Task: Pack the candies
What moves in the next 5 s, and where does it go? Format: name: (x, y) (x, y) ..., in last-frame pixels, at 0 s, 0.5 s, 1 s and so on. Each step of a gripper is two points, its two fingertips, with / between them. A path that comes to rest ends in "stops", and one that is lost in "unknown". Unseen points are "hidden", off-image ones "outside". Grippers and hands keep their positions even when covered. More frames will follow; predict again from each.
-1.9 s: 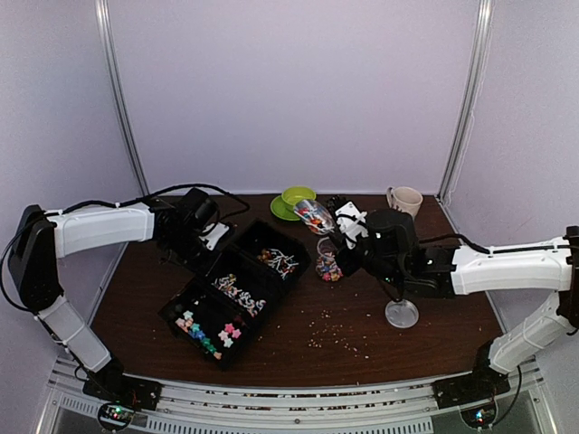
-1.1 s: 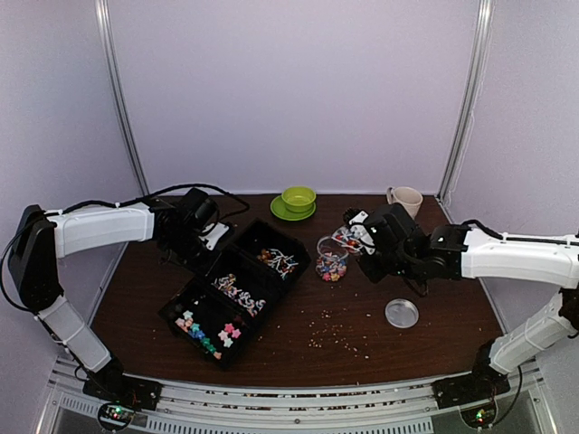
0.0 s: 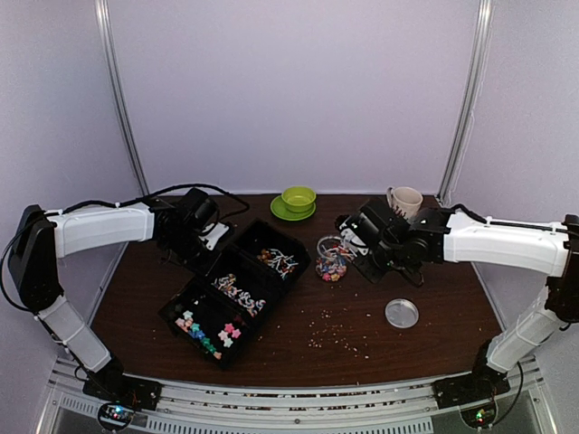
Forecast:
metal scoop: (348, 250) (349, 251) (349, 250) (333, 244) (292, 259) (275, 266) (264, 272) (259, 273) (259, 266) (260, 258) (258, 255)
robot's right gripper: (366, 257)/(368, 255) (369, 257)/(371, 255) (368, 251)/(369, 249) (355, 247)/(356, 245) (318, 260)/(319, 257) (308, 264)/(309, 261) (305, 267)/(306, 264) (299, 270)/(300, 268) (290, 273)/(291, 271) (286, 272)/(287, 269) (278, 267)/(280, 265)

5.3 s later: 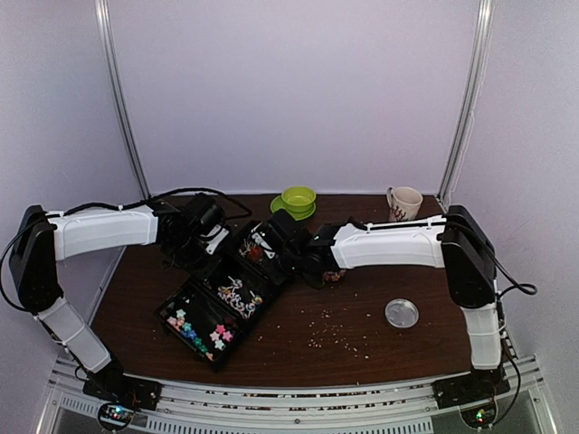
metal scoop: (257, 253) (261, 254) (264, 255) (269, 254) (275, 253) (281, 242) (305, 234) (334, 227) (345, 238) (348, 245) (348, 248)
robot's right gripper: (271, 263)/(273, 262) (266, 265)/(268, 263) (275, 269)/(277, 267) (283, 269)/(285, 268) (287, 267)/(289, 266) (292, 257)/(294, 256) (316, 249)/(318, 248) (347, 243)/(349, 242) (360, 250)/(362, 249) (365, 259)/(367, 257) (366, 259)/(368, 257)

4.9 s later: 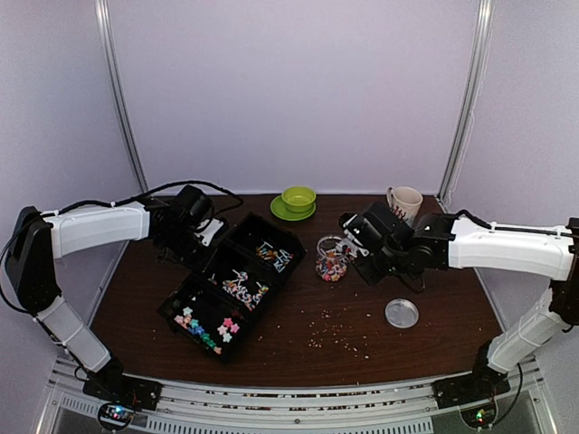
black three-compartment candy bin: (233, 286) (233, 286) (233, 286) (233, 286) (243, 293) (257, 299) (245, 301) (240, 305) stops
metal scoop: (348, 248) (348, 250) (350, 253) (348, 250) (333, 235) (325, 231) (313, 254) (291, 264) (284, 262) (278, 261) (271, 261)
robot's left gripper: (212, 269)/(214, 270) (212, 269)/(214, 270) (212, 269)/(214, 270) (212, 269)/(214, 270) (221, 274)/(223, 275) (241, 295)/(242, 295) (225, 290)/(227, 290) (223, 289)/(225, 290) stops
robot's right gripper: (365, 258)/(367, 256) (366, 259)/(368, 257) (369, 258)/(371, 256) (367, 255)/(369, 253) (349, 240)/(351, 238) (343, 236)/(344, 234) (332, 254)/(333, 251) (321, 268)/(323, 266) (311, 274)/(312, 271) (305, 280)/(305, 278) (290, 271)/(291, 269)

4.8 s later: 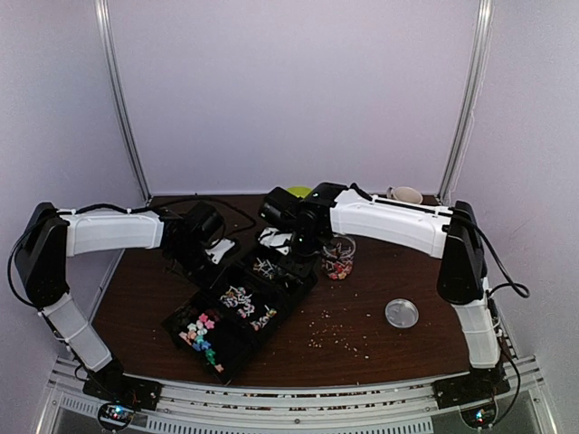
black three-compartment candy bin: (239, 307) (233, 310) (225, 314) (223, 312) (222, 309) (221, 306) (226, 302) (230, 297) stops
metal scoop: (274, 259) (264, 266) (261, 276) (261, 277) (260, 273) (260, 269) (262, 262) (270, 257) (283, 247) (292, 236) (320, 230)
robot's left gripper: (222, 290)/(224, 291) (215, 292)/(218, 293) (209, 297)/(211, 298) (206, 298)/(208, 299) (206, 292)/(208, 294) (207, 285)/(210, 286) (211, 282)/(213, 283) (215, 276)/(217, 277) stops
robot's right gripper: (296, 271)/(297, 269) (279, 274)/(280, 272) (278, 284)/(279, 282) (277, 292)/(278, 290) (273, 293)/(274, 291) (273, 285)/(274, 283) (276, 279)/(278, 278) (287, 270)/(288, 269) (298, 263)/(300, 261) (307, 251)/(309, 250) (335, 245)/(337, 244)

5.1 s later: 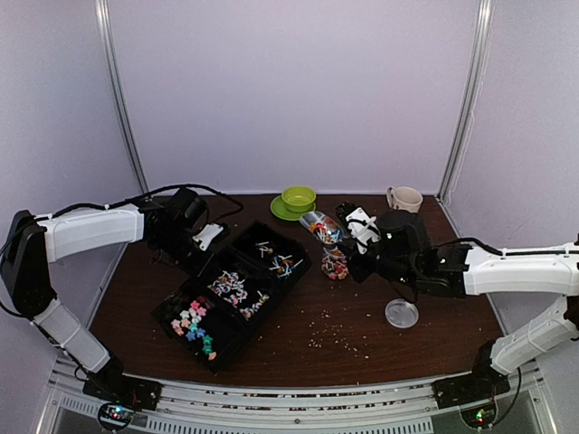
black three-compartment candy bin: (233, 295) (233, 294) (233, 293) (233, 293) (233, 293) (233, 293) (231, 292) (223, 286) (206, 262) (193, 241) (192, 238)
metal scoop: (324, 230) (347, 238) (359, 241) (359, 246) (359, 250) (359, 249) (358, 246) (360, 233) (365, 232) (370, 230) (382, 224)
robot's left gripper: (213, 276)/(215, 277) (213, 275)/(215, 276) (213, 274)/(215, 275) (213, 274)/(215, 275) (213, 274)/(215, 275) (213, 274)/(215, 275) (212, 273)/(214, 274) (202, 272)/(204, 273) (180, 252)/(182, 252) (173, 233)/(176, 233) (170, 232)/(172, 232)
robot's right gripper: (339, 245)/(342, 243) (363, 251)/(365, 249) (372, 251)/(374, 249) (373, 254)/(375, 253) (374, 257)/(376, 255) (373, 254)/(375, 252) (372, 248)/(374, 246) (373, 244)/(375, 243) (377, 245)/(379, 244) (381, 241)/(383, 239) (381, 241)/(383, 240)

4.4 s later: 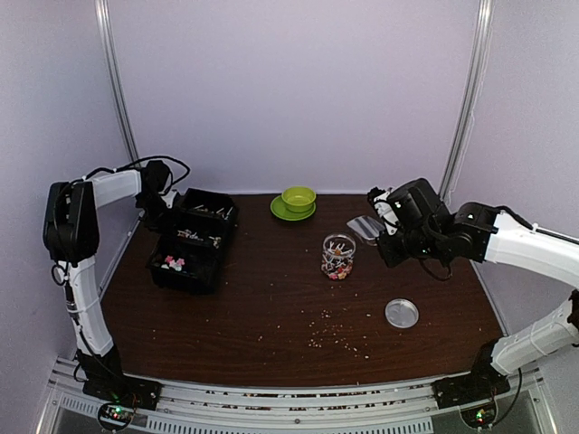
metal scoop: (368, 231) (380, 224) (392, 218) (407, 221) (416, 240) (419, 247) stops
robot's left gripper: (174, 235)/(176, 235) (170, 231)/(172, 231) (164, 233)/(173, 232) (156, 212)/(174, 207) (195, 214)/(219, 215) (196, 227)/(219, 230) stops
robot's right gripper: (380, 240)/(383, 239) (381, 240)/(384, 239) (384, 238)/(386, 237) (416, 226)/(418, 226) (425, 246)/(428, 246) (421, 249)/(423, 249) (419, 248)/(423, 249) (418, 246)/(426, 247) (410, 235)/(433, 238) (370, 221)/(398, 230) (336, 221)/(355, 234)

